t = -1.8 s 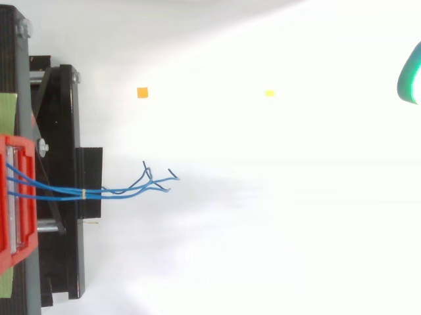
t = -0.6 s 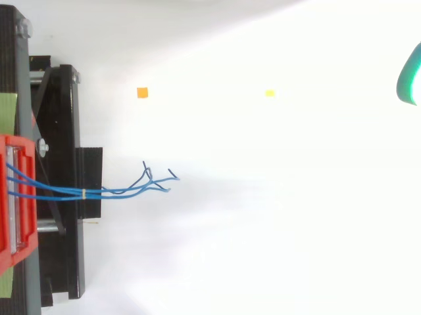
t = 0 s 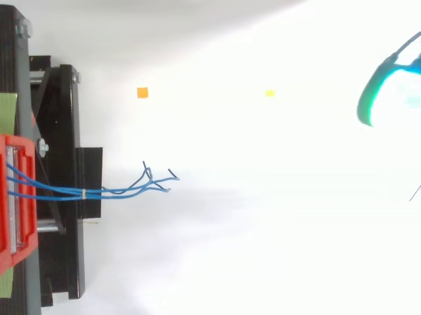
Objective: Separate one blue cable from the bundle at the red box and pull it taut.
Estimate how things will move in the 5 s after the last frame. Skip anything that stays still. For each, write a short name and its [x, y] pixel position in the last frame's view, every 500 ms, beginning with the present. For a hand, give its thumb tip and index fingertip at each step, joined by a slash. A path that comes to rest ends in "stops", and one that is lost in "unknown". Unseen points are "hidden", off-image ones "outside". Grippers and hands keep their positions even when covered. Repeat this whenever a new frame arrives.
robot hand: [420, 167]/[380, 128] [385, 168]/[296, 144] [323, 168]/[240, 144] [258, 153]/[194, 131] [205, 159]/[154, 138] [157, 175]/[116, 154] [148, 198]/[106, 172] [149, 222]/[103, 191] [146, 240]/[96, 206] [134, 242]/[91, 212] [125, 241]/[89, 217]

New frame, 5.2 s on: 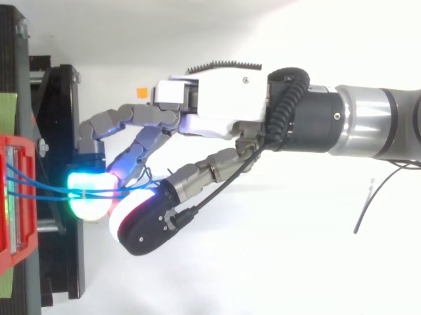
blue cable: [91, 190] [91, 190] [91, 190] [91, 190] [93, 196] [95, 205] [95, 209] [97, 207] [97, 203] [97, 195] [101, 185]
blue cable: [92, 192] [92, 192] [92, 192] [92, 192] [94, 198] [96, 207] [97, 212] [98, 211] [98, 205] [99, 196] [101, 185]
blue cable: [92, 196] [92, 196] [92, 196] [92, 196] [93, 202] [95, 210] [96, 216] [97, 214] [98, 209] [99, 198] [102, 190]
robot hand: [122, 242]/[88, 220] [117, 232]/[87, 218] [113, 218]/[87, 214] [112, 215]/[87, 213] [109, 224]/[85, 218] [110, 240]/[87, 226] [115, 250]/[89, 231] [113, 245]/[90, 229] [109, 238]/[90, 226] [105, 224]/[89, 219] [104, 213]/[84, 211]

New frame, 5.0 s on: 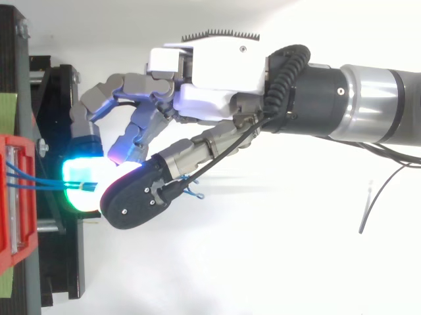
blue cable: [101, 185] [102, 184] [101, 183] [99, 180] [100, 175] [101, 167] [104, 163] [104, 164] [104, 171] [103, 179] [101, 184]
blue cable: [101, 185] [102, 183] [101, 179] [98, 175] [99, 169] [101, 161] [104, 158] [104, 159] [105, 157] stops
blue cable: [102, 190] [104, 189] [102, 186] [99, 183] [100, 177] [101, 169] [104, 165] stops
robot hand: [104, 213]/[84, 211] [110, 215]/[84, 210] [107, 217]/[86, 208] [104, 213]/[87, 206] [102, 207]/[86, 201] [101, 198]/[85, 194] [104, 190]/[87, 191] [101, 187]/[89, 190] [108, 197]/[91, 190] [116, 207]/[93, 189] [120, 210]/[95, 188]

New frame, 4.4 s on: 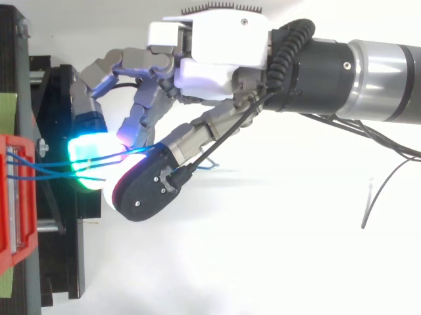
blue cable: [104, 179] [101, 183] [98, 188] [95, 192] [94, 197] [92, 200] [92, 198] [92, 196] [92, 199] stops
robot hand: [116, 206]/[93, 189] [119, 209]/[95, 189] [122, 213]/[97, 188] [126, 216]/[99, 188] [112, 195]/[92, 187] [102, 181]/[88, 187] [107, 193]/[91, 188] [112, 205]/[94, 189] [109, 196]/[90, 190] [103, 190]/[89, 192] [96, 179]/[89, 192]

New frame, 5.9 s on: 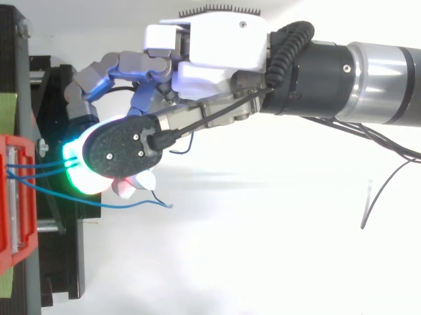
robot hand: [86, 157]/[89, 194] [88, 177]/[90, 194] [101, 195]/[90, 196] [103, 200]/[89, 197] [99, 199]/[89, 199] [110, 215]/[89, 198] [107, 212]/[88, 198] [99, 202]/[86, 198] [93, 194]/[85, 198] [90, 188]/[84, 197] [87, 182]/[84, 196]

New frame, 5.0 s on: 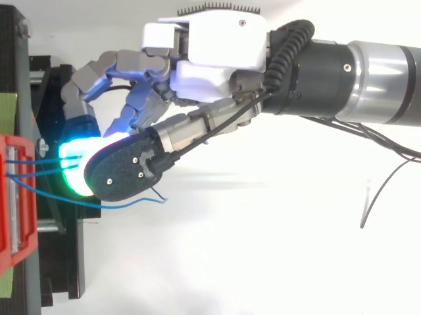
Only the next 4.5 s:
blue cable: [107, 162] [107, 164] [107, 165] [106, 168] [105, 171] [105, 167] [105, 163] [106, 159] [107, 158] [103, 164]
robot hand: [87, 182]/[84, 196] [89, 183]/[84, 197] [92, 183]/[83, 199] [96, 194]/[83, 199] [101, 208]/[84, 199] [97, 204]/[83, 199] [92, 199]/[82, 198] [99, 201]/[83, 198] [78, 160]/[82, 198] [81, 175]/[82, 196]

